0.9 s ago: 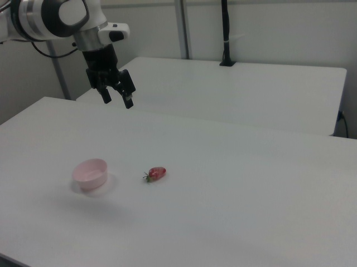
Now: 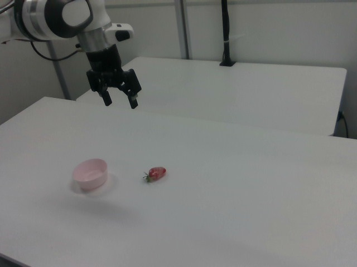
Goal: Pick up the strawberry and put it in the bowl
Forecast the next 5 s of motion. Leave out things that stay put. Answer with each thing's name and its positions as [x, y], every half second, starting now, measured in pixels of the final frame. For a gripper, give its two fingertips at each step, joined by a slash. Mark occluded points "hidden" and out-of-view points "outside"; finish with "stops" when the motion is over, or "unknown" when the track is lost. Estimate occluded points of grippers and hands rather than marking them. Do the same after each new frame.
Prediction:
red strawberry: [156, 174] [156, 174] [156, 174] [156, 174] [156, 174] [156, 175] [145, 159] [125, 159] [100, 171] [94, 175] [95, 176]
gripper: [135, 107]/[111, 105] [144, 129]/[120, 125] [159, 159]/[141, 152] [169, 171]/[154, 160] [164, 177]/[151, 166] [161, 181]/[153, 173] [155, 165]/[149, 160] [115, 150]/[107, 147] [94, 166]/[85, 163] [101, 161]/[84, 155] [104, 132]/[88, 126]

